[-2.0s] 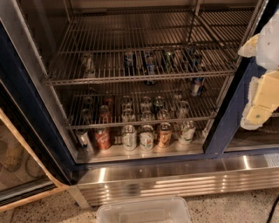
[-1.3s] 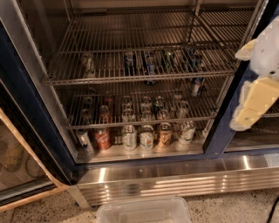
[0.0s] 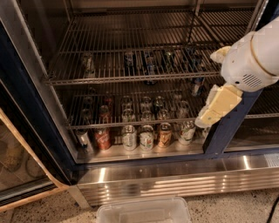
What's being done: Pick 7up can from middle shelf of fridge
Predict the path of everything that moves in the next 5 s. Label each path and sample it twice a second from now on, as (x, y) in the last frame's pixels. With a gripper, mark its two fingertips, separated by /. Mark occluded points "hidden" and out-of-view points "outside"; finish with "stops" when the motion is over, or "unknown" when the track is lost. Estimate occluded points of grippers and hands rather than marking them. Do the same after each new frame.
robot gripper with yellow fingers: (197, 125)/(211, 57) (168, 124)/(191, 60) (151, 116)/(177, 56) (140, 115)/(168, 57) (125, 122)/(155, 65) (112, 127)/(144, 70) (107, 129)/(139, 74) (100, 137)/(137, 85) (95, 141)/(135, 93) (91, 140)/(132, 96) (90, 137)/(131, 95)

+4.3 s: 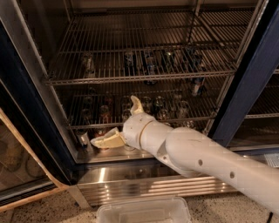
robot gripper with yellow fingers: (92, 142)/(132, 97) (91, 138)/(132, 95) (90, 134)/(131, 93) (89, 127)/(130, 88) (88, 113)/(129, 78) (86, 102)/(122, 69) (85, 97)/(121, 67) (80, 90)/(116, 62) (76, 84)/(111, 57) (73, 82)/(106, 56) (72, 84)/(102, 59)

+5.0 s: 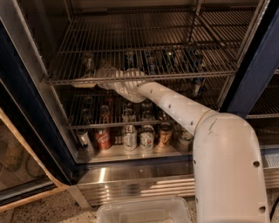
robot gripper with yellow fingers: (72, 84)/(102, 59) (69, 86)/(100, 62) (67, 88)/(97, 65) (65, 89)/(96, 66) (65, 88)/(97, 66) (65, 88)/(97, 65) (65, 88)/(100, 66) (66, 86)/(102, 65) (76, 83)/(109, 64) (83, 83)/(117, 62) (86, 82)/(120, 61)

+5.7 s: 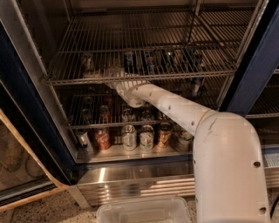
robot gripper with yellow fingers: (82, 76)/(117, 59) (82, 75)/(117, 58) (80, 74)/(115, 57) (80, 74)/(115, 56) (79, 73)/(115, 55) (75, 70)/(109, 54) (72, 69)/(106, 53) (72, 69)/(104, 54) (73, 69)/(104, 56) (73, 68)/(103, 57) (76, 70)/(101, 59)

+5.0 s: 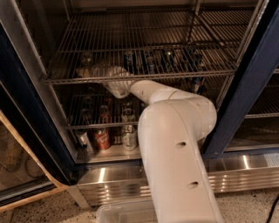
7up can: (88, 66) (89, 65) (92, 64) (91, 64) (91, 65) (91, 65) (89, 68) (87, 71) (85, 75) (84, 79) (82, 83)
robot gripper with yellow fingers: (76, 70)/(101, 59) (79, 68)/(100, 60) (82, 67)/(100, 61) (82, 67)/(100, 61) (82, 68)/(101, 61) (83, 70)/(101, 62) (80, 72)/(100, 65) (78, 77)/(98, 69) (76, 81)/(96, 72) (74, 85)/(95, 77) (72, 89)/(94, 81)

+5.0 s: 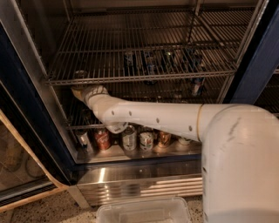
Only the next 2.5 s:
7up can: (82, 83) (82, 93) (83, 103) (85, 108) (86, 112) (87, 115)
robot gripper with yellow fingers: (72, 89)/(94, 81) (71, 99)/(94, 90) (70, 111)/(95, 100) (71, 115)/(96, 103) (72, 120)/(97, 106) (73, 123)/(97, 108)

